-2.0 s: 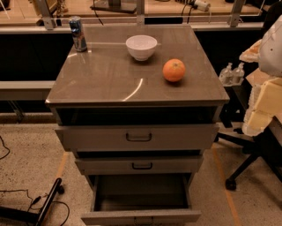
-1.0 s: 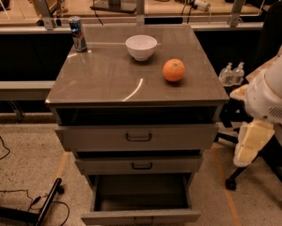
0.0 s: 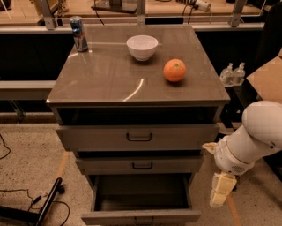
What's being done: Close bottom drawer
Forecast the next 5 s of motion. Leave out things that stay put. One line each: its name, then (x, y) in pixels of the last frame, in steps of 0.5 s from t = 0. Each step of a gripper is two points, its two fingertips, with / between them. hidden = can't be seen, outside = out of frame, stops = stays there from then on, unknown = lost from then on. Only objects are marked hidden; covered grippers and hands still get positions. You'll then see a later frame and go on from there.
robot gripper: (215, 204)/(203, 146) (210, 208)/(197, 152) (198, 218)/(184, 168) (192, 224)/(180, 182) (190, 224)/(178, 190) (189, 224)/(176, 193) (189, 224)/(175, 200) (188, 224)/(173, 205) (187, 224)/(172, 212) (184, 224)/(174, 217) (182, 224)/(175, 222)

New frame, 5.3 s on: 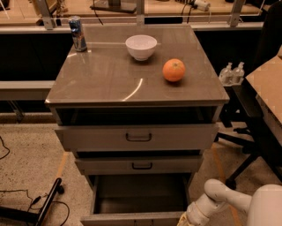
grey drawer with black handle: (141, 203) (141, 203) (141, 203) (141, 202) (141, 201) (141, 200) (141, 197) (141, 195) (141, 193) stops
robot gripper: (180, 224)/(176, 224) (178, 224)/(174, 224) (175, 224)/(173, 224) (175, 224)/(172, 224) (174, 224)/(171, 224) (173, 224)/(171, 224) (173, 224)/(171, 222) (171, 222)/(169, 218) (171, 218)/(169, 214) (170, 216)/(168, 212) (168, 220)/(166, 217)

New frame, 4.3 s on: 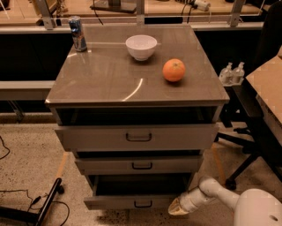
grey drawer with black handle: (141, 192) (141, 192) (141, 192) (141, 192) (141, 192) (141, 191) (141, 189) (141, 187) stops
robot gripper: (171, 215)/(168, 211) (168, 219)/(166, 215) (166, 223)/(164, 219) (165, 222)/(163, 218) (165, 220)/(163, 216) (165, 215)/(163, 212) (165, 210)/(163, 206) (165, 205)/(163, 202) (165, 203)/(164, 199) (166, 201)/(164, 197) (168, 201)/(166, 198)

